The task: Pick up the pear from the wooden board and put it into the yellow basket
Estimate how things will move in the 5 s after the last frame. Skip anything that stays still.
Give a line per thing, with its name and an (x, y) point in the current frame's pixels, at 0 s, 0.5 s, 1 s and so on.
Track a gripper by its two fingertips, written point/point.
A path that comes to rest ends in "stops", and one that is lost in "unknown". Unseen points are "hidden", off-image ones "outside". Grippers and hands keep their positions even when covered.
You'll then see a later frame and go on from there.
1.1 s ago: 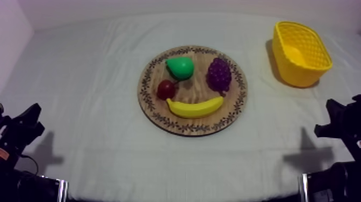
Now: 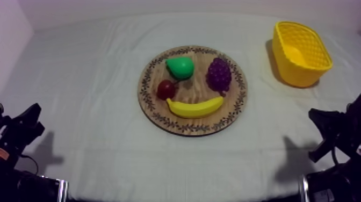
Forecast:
green pear: (180, 68) (180, 68) (180, 68) (180, 68) (180, 68) (181, 68) (181, 68) (185, 63) (201, 35) (217, 8) (245, 12)
robot's right gripper: (316, 110)/(316, 109) (310, 93)/(310, 93) (286, 41)/(286, 40) (220, 12)/(220, 12) (188, 34)/(197, 15) (179, 56)/(192, 28) (172, 75)/(187, 49) (173, 76)/(184, 58) (177, 61)/(189, 42) (196, 16)/outside outside

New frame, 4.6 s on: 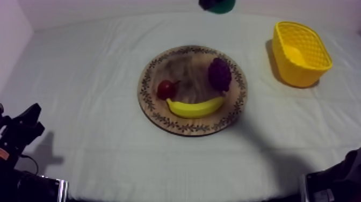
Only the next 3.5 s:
green pear: (220, 2) (251, 14) (282, 26) (307, 38) (304, 54) (302, 63) stops
robot's right gripper: (205, 3)/outside outside (302, 8)/(321, 9) (294, 40)/(312, 39) (290, 36)/(315, 35) (297, 14)/(326, 13) (314, 7)/(328, 7) (338, 54)/(340, 54)

